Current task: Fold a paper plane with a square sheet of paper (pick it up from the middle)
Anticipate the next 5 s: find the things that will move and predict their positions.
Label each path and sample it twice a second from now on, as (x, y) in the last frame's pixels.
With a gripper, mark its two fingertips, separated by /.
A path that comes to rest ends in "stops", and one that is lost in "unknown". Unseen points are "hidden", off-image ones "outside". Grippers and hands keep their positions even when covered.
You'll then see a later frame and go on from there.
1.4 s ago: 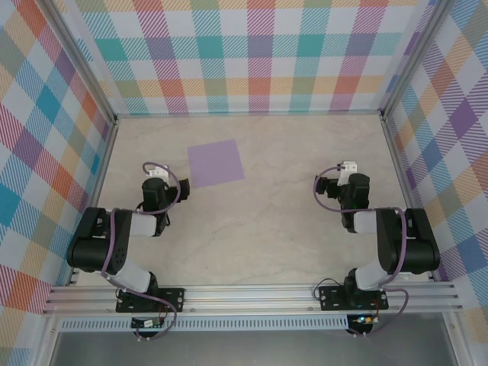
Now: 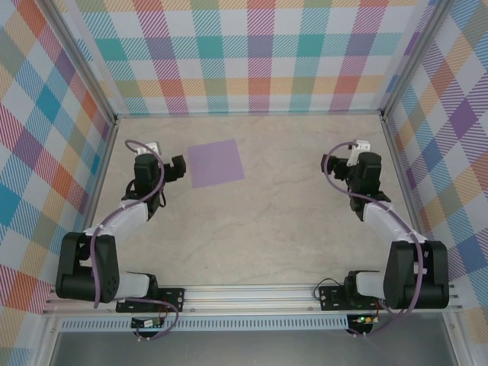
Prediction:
purple square paper sheet: (216, 163) (219, 166) (222, 169) (230, 178) (243, 197) (244, 198) (262, 211) (271, 218) stops
robot's left gripper: (151, 164)/(177, 158) (191, 163)/(212, 154) (210, 178)/(229, 169) (232, 193)/(251, 186) (247, 211)/(269, 205) (199, 199)/(223, 186) (197, 206)/(221, 193) (196, 209)/(219, 195) (192, 211)/(214, 195) stops
robot's right gripper: (328, 156)/(354, 158) (316, 163)/(335, 176) (297, 174)/(314, 188) (298, 177)/(317, 190) (289, 180)/(309, 191) (238, 187)/(256, 189) (252, 200)/(272, 203) (261, 207)/(286, 202) (262, 222)/(283, 209) (261, 221)/(283, 211) (258, 213)/(283, 211)

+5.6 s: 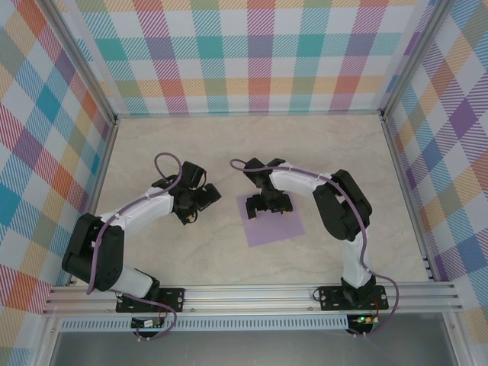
purple square paper sheet: (270, 216) (270, 216) (270, 216) (271, 216) (271, 216) (267, 214) (251, 205) (245, 202) (247, 205) (252, 211) (254, 215)
robot's left gripper: (193, 214)/(214, 198) (193, 215)/(214, 199) (193, 216)/(214, 200) (194, 216)/(215, 200) (198, 214)/(219, 198) (206, 217)/(223, 202) (224, 208)/(234, 193) (235, 199)/(239, 189) (240, 196)/(241, 193) (245, 196)/(245, 196) (250, 210)/(250, 210)
robot's right gripper: (256, 217)/(281, 213) (257, 217)/(281, 213) (258, 216)/(278, 213) (257, 214)/(283, 210) (260, 217)/(283, 214) (264, 214)/(273, 214) (249, 201)/(254, 204) (249, 199)/(253, 203) (250, 197)/(255, 203) (257, 201)/(273, 210) (259, 204)/(273, 209)

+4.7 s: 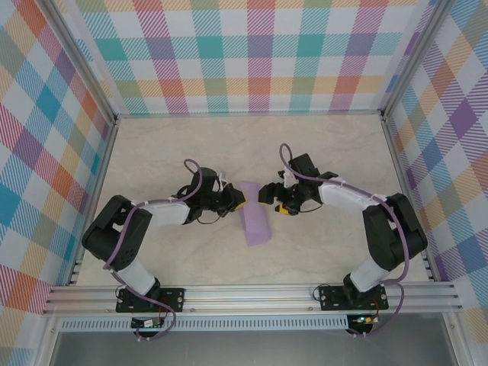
robot's left gripper: (247, 201)/(247, 201) (248, 212)/(248, 212) (246, 212)/(246, 211) (236, 211)/(245, 206) (234, 211)/(245, 204) (236, 211)/(245, 206) (238, 210)/(246, 206) (232, 209)/(239, 204) (233, 208)/(240, 203) (242, 211)/(245, 209) (244, 212)/(246, 211)
robot's right gripper: (259, 201)/(275, 209) (260, 209)/(274, 213) (259, 214)/(270, 217) (261, 215)/(271, 218) stops

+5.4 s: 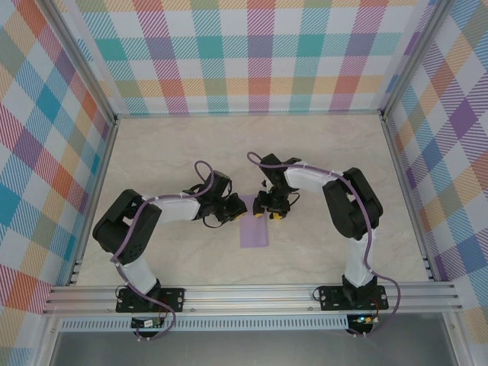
robot's right gripper: (259, 219)/(273, 220) (259, 219)/(273, 220) (259, 219)/(273, 220) (261, 211)/(275, 212) (255, 208)/(255, 208) (253, 215)/(253, 215) (265, 216)/(265, 216) (260, 206)/(260, 206) (260, 210)/(260, 210) (262, 198)/(262, 198) (258, 202)/(258, 202)

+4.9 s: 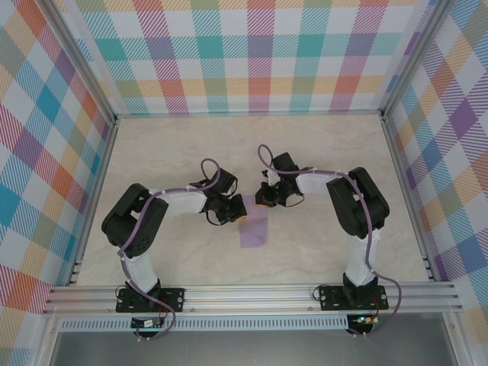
robot's left gripper: (243, 219)/(243, 219) (243, 220)/(243, 220) (243, 220)/(243, 220) (244, 220)/(244, 220) (244, 219)/(244, 219) (244, 219)/(244, 219) (244, 219)/(244, 219) (244, 219)/(244, 219) (244, 219)/(244, 219) (244, 215)/(244, 215) (220, 203)/(232, 197)
robot's right gripper: (257, 203)/(257, 203) (271, 190)/(271, 190) (257, 213)/(257, 213) (264, 226)/(264, 226) (263, 219)/(263, 219) (259, 231)/(259, 231) (270, 242)/(270, 242) (255, 228)/(255, 228) (267, 245)/(267, 245) (259, 218)/(259, 218) (257, 222)/(257, 222)

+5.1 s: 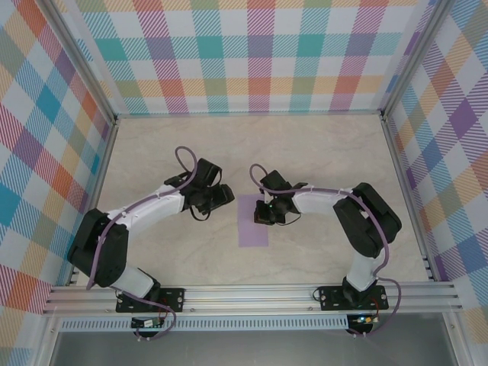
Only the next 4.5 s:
purple square paper sheet: (253, 220) (232, 210) (232, 210) (239, 209) (258, 213) stops
robot's left gripper: (215, 205)/(229, 198) (198, 209)/(219, 197) (194, 211)/(217, 198) (206, 212)/(226, 199) (241, 216)/(246, 213) (261, 220)/(261, 220) (260, 224)/(260, 224) stops
robot's right gripper: (256, 222)/(256, 222) (237, 211)/(237, 211) (229, 197)/(235, 197) (244, 196)/(249, 196) (269, 206)/(271, 207) (263, 213)/(263, 213) (264, 217)/(264, 217) (265, 219)/(265, 219) (262, 218)/(262, 218) (261, 218)/(261, 218)

